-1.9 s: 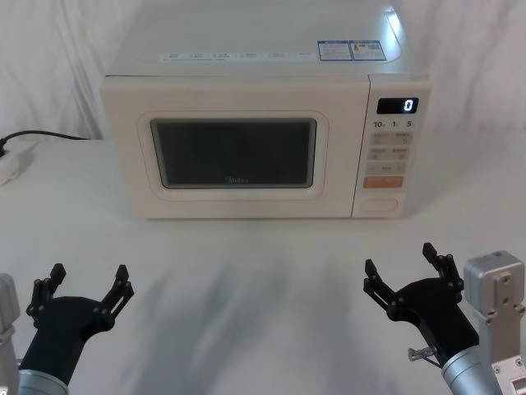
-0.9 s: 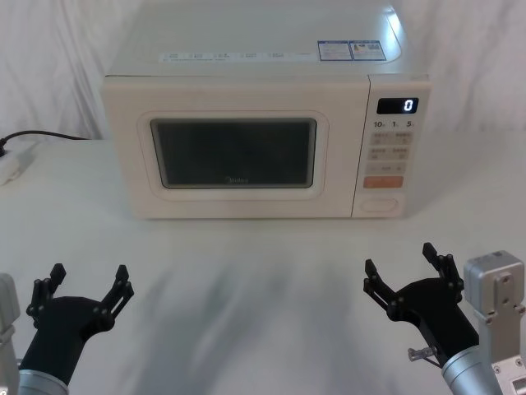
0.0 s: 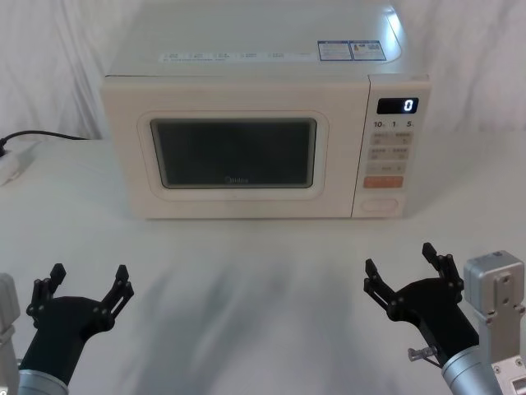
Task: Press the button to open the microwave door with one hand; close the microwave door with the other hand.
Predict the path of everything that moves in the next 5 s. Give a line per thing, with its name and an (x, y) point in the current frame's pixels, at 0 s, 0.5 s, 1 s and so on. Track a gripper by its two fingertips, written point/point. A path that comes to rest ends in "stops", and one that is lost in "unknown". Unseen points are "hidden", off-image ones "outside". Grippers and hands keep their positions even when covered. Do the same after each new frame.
right gripper: (369, 261)/(427, 245) (379, 257)/(416, 247) (392, 255)/(405, 252) (394, 250)/(405, 247) (396, 245)/(405, 242) (398, 239)/(404, 238) (390, 226)/(396, 225) (383, 219)/(389, 217) (372, 215)/(377, 214) (373, 211)/(379, 211) (377, 207)/(383, 206)

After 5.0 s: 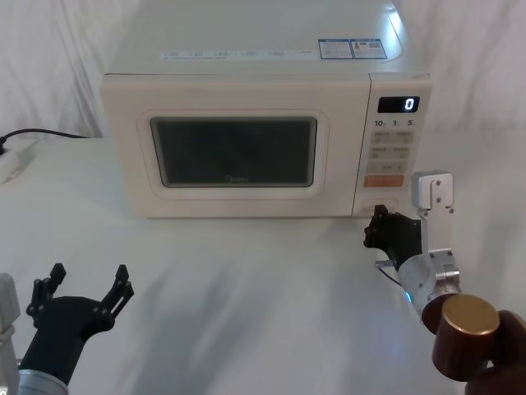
cream microwave door with window: (238, 149) (238, 149) (238, 149) (238, 149) (238, 149) (238, 149) (239, 150) (220, 174) (186, 214) (171, 229) (168, 232)
right gripper: (377, 207)/(383, 206) (375, 202)/(381, 202) (372, 199)/(377, 198) (375, 201)/(381, 200) (378, 199)/(384, 199) (378, 197)/(384, 196) (379, 195)/(384, 194) (380, 195)/(386, 194) (382, 196)/(388, 196) (377, 205)/(384, 204) (379, 215)/(386, 214)

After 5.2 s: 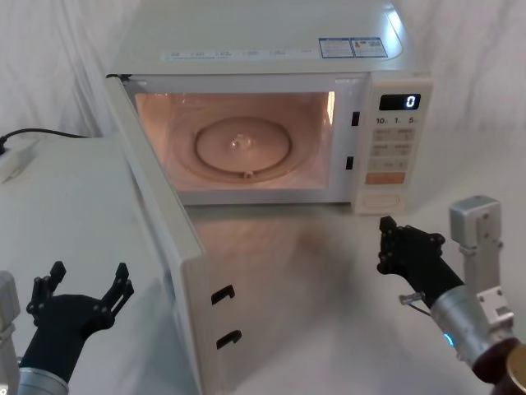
left gripper: (60, 263)/(122, 265) (60, 263)/(122, 265) (60, 265)/(122, 266) (60, 266)/(122, 267) (60, 267)/(122, 267) (60, 267)/(122, 267) (60, 267)/(122, 267) (60, 267)/(122, 267) (63, 266)/(120, 267) (68, 265)/(114, 266) (74, 266)/(107, 266)
right gripper: (382, 219)/(389, 217) (417, 226)/(423, 224) (421, 230)/(443, 226) (426, 233)/(463, 229) (426, 235)/(473, 230) stops

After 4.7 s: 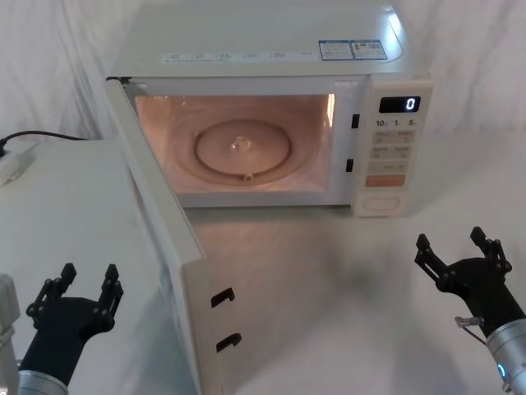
cream microwave door with window: (168, 232) (168, 232) (168, 232) (168, 232) (168, 232) (168, 232) (174, 228) (188, 221) (202, 213) (215, 202) (225, 190)
left gripper: (71, 265)/(112, 266) (77, 266)/(104, 266) (82, 267)/(95, 267) (88, 256)/(95, 257) (85, 226)/(93, 229) (103, 211)/(111, 216) (141, 205)/(149, 210) (170, 193)/(178, 197) (185, 171)/(194, 175) (200, 149)/(208, 153) (213, 134)/(221, 137)

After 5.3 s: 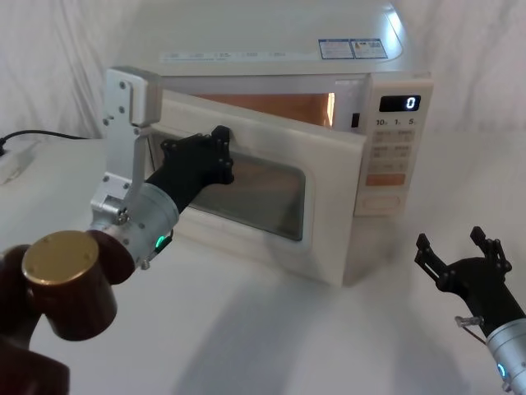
cream microwave door with window: (230, 183) (235, 172) (237, 166) (239, 161) (240, 156) (240, 152) (240, 150) stops
left gripper: (220, 127)/(228, 129) (224, 118)/(231, 120) (224, 112)/(232, 114) (225, 108)/(233, 110) (227, 106)/(234, 108) (229, 103)/(236, 104) (229, 100)/(237, 102) (231, 98)/(238, 101) (235, 97)/(242, 99) (234, 104)/(241, 106) (189, 130)/(214, 142)

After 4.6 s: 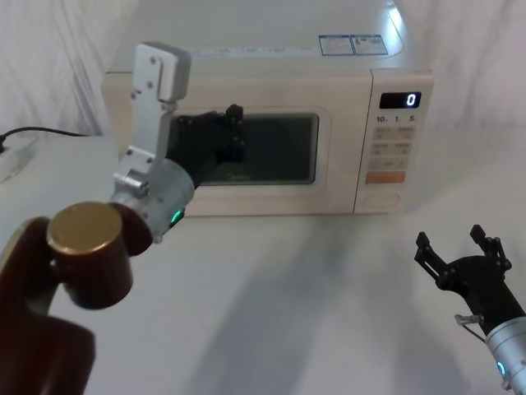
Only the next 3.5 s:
left gripper: (233, 105)/(241, 108) (178, 136)/(207, 150) (114, 167)/(164, 189) (59, 199)/(123, 217) (49, 221)/(113, 234) stops

